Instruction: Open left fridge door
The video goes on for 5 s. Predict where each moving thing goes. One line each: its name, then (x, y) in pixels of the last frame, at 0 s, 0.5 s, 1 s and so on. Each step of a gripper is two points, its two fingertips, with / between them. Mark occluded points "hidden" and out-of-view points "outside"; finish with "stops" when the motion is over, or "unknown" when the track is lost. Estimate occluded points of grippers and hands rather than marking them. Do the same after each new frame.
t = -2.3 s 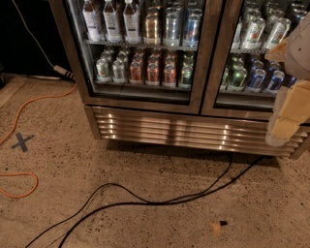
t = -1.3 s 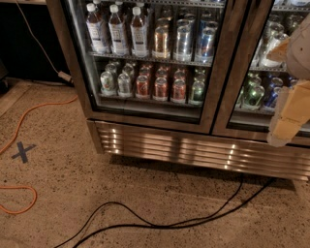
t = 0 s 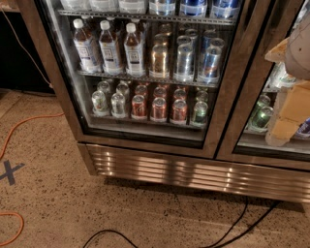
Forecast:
robot gripper with yellow fingers: (266, 57)/(273, 143) (263, 58)/(270, 143) (260, 59)/(267, 142) (251, 61)/(258, 142) (229, 66)/(236, 141) (210, 67)/(217, 139) (193, 65)/(204, 134) (180, 65)/(194, 133) (175, 72)/(189, 137) (171, 76)/(184, 140) (170, 75)/(180, 138)

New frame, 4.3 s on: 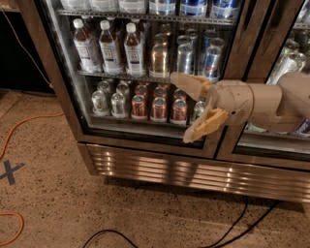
steel-framed glass fridge door: (144, 70) (144, 70) (144, 70) (144, 70) (144, 70) (144, 70) (124, 72) (104, 74) (98, 80) (87, 89) (70, 99)
robot gripper with yellow fingers: (171, 77)/(186, 140) (170, 76)/(181, 139) (169, 75)/(177, 137) (170, 71)/(172, 134) (174, 66)/(171, 130) (188, 60)/(183, 125) (201, 55)/(194, 123) (202, 45)/(193, 113) (203, 35)/(193, 104) (202, 36)/(190, 105) (198, 37)/(183, 109)

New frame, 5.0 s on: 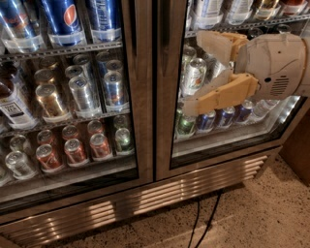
steel-framed glass fridge door: (70, 99) (87, 93) (92, 91) (92, 91) (101, 89) (109, 86) (109, 86) (110, 86) (112, 84) (112, 81) (106, 78)
robot gripper with yellow fingers: (198, 37)/(183, 109) (202, 35)/(184, 109) (203, 27)/(186, 89) (202, 18)/(186, 69) (208, 23)/(186, 73) (213, 27)/(185, 74) (213, 27)/(182, 65) (208, 29)/(180, 57) (196, 37)/(181, 52) (187, 41)/(182, 47) (186, 40)/(182, 46)

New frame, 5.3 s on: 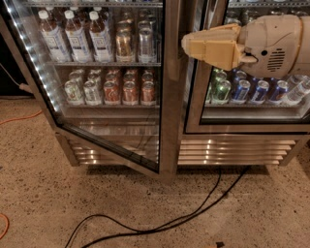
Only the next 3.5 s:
steel-framed glass fridge door: (103, 76) (87, 80) (91, 86) (116, 89) (140, 93) (165, 96) (115, 87) (57, 77)

